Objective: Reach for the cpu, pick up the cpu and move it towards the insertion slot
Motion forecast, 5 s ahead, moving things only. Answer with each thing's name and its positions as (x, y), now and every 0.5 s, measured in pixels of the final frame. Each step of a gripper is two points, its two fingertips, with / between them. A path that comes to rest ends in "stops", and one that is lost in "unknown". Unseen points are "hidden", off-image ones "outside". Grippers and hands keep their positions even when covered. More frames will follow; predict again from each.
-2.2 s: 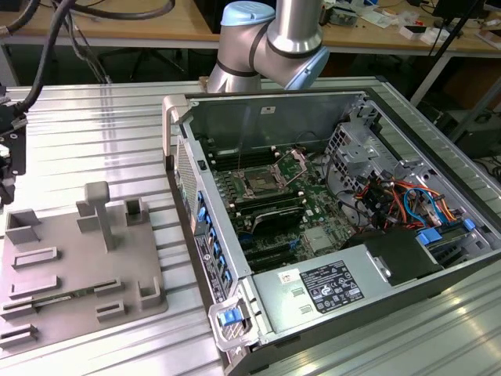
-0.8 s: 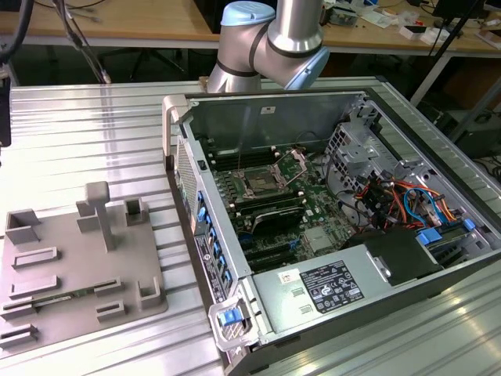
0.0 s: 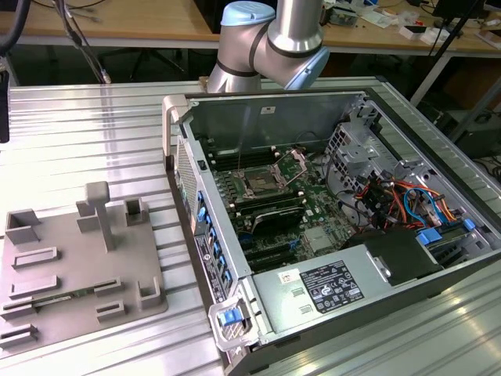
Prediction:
square silver CPU: hidden hidden hidden hidden (0, 169) (1, 169) (3, 167) (6, 166) (8, 165) (10, 164) (12, 163)
gripper: outside outside outside outside (4, 179)/outside (9, 179)/outside (17, 177)/outside (24, 176)/outside (30, 175)/outside (38, 174)/outside (43, 173)/outside

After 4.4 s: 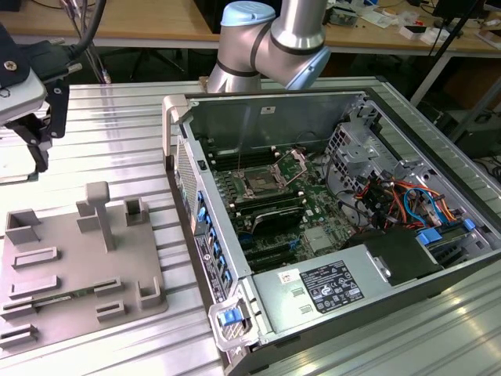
square silver CPU: (9, 164) (11, 163) (13, 162) (15, 161) (14, 160) (14, 160) (16, 160) (21, 159) (28, 158) (37, 157) (46, 156)
gripper: (36, 174)/outside (42, 173)/outside (42, 172)/outside (41, 169)/outside (41, 169)/outside (41, 169)/outside (42, 169)/outside (47, 168)/outside (55, 167)/(4, 175) (64, 165)/(13, 174) (74, 164)/(24, 172)

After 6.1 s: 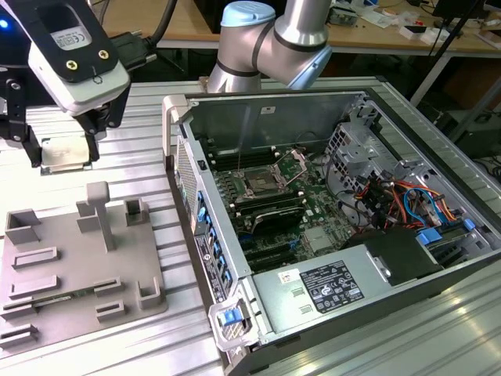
square silver CPU: (66, 154) (73, 153) (80, 153) (87, 152) (94, 151) (103, 150) (112, 149) (120, 148) (128, 148) (136, 147) (143, 146)
gripper: (88, 162)/(39, 170) (93, 161)/(45, 169) (99, 160)/(51, 168) (107, 159)/(60, 167) (114, 158)/(68, 165) (121, 157)/(76, 164) (130, 156)/(86, 163) (137, 155)/(94, 162) (145, 153)/(102, 160) (152, 153)/(109, 159) (159, 151)/(117, 158)

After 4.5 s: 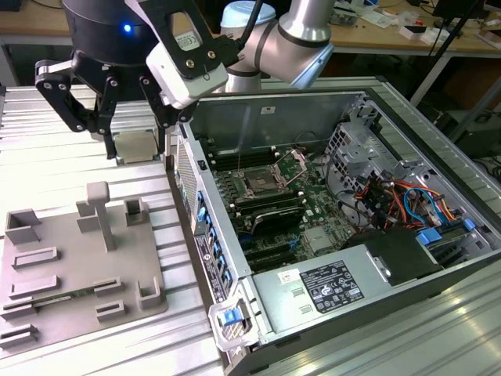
square silver CPU: (136, 147) (143, 146) (149, 146) (155, 146) (161, 145) (162, 145) (162, 145) (165, 145) (170, 143) (180, 143) (190, 141)
gripper: (152, 153)/(109, 159) (159, 151)/(117, 158) (165, 151)/(124, 157) (171, 150)/(130, 156) (177, 149)/(137, 155) (177, 149)/(137, 155) (177, 149)/(138, 155) (179, 149)/(139, 155) (185, 148)/(146, 154) (194, 146)/(155, 153) (203, 145)/(165, 151)

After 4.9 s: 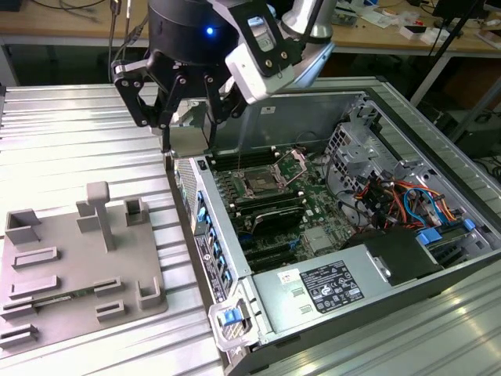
square silver CPU: (188, 142) (196, 140) (203, 139) (211, 138) (223, 136) (232, 134) (245, 130) (261, 124) (267, 118) (273, 112) (277, 109)
gripper: (201, 145)/(163, 151) (208, 145)/(171, 151) (215, 143)/(179, 149) (223, 141)/(188, 146) (233, 138)/(199, 144) (242, 136)/(209, 141) (252, 133)/(221, 138) (266, 126)/(237, 130) (274, 119)/(246, 122) (280, 112)/(254, 116) (285, 109)/(261, 112)

